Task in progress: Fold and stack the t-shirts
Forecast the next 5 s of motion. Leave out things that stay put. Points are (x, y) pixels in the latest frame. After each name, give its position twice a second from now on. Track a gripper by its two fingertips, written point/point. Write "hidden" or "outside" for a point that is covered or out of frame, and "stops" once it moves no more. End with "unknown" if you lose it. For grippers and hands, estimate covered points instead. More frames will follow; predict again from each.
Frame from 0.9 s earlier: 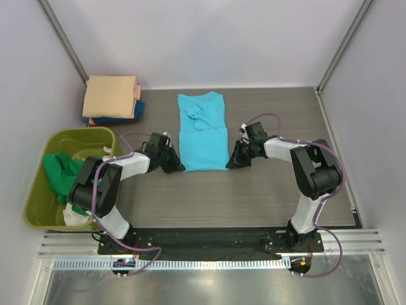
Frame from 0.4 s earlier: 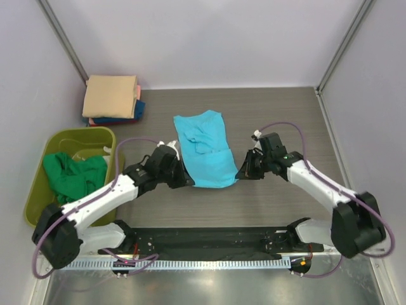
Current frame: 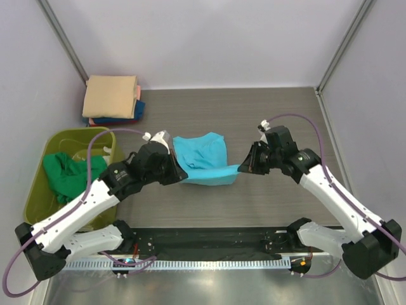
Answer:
turquoise t-shirt: (204, 159) (203, 160) (202, 156) (202, 155) (203, 154) (203, 153) (180, 132) (141, 100) (128, 91) (121, 90) (116, 88)
robot's left gripper: (187, 174)/(187, 174) (178, 157)/(178, 157) (174, 140)/(179, 137) (169, 148)/(180, 141) (176, 142)/(183, 138) (184, 137)/(184, 137) (171, 108)/(171, 108) (135, 72)/(135, 72) (122, 65)/(122, 65) (108, 62)/(108, 62) (104, 62)/(104, 62)
robot's right gripper: (239, 169)/(239, 169) (231, 144)/(231, 144) (218, 124)/(228, 127) (224, 137)/(237, 142) (229, 155)/(242, 159) (229, 156)/(242, 161) (231, 148)/(242, 153) (232, 150)/(243, 155) (232, 151)/(243, 155) (231, 153)/(243, 157) (231, 156)/(242, 160)

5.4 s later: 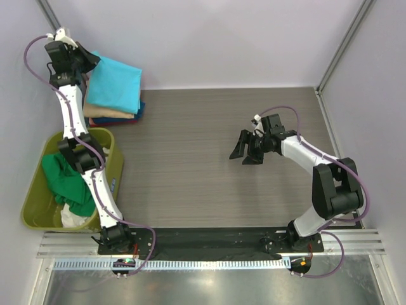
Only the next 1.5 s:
robot's left gripper: (98, 57)/(98, 57) (89, 61)/(92, 59) (74, 63)/(91, 51) (80, 72)/(98, 56)

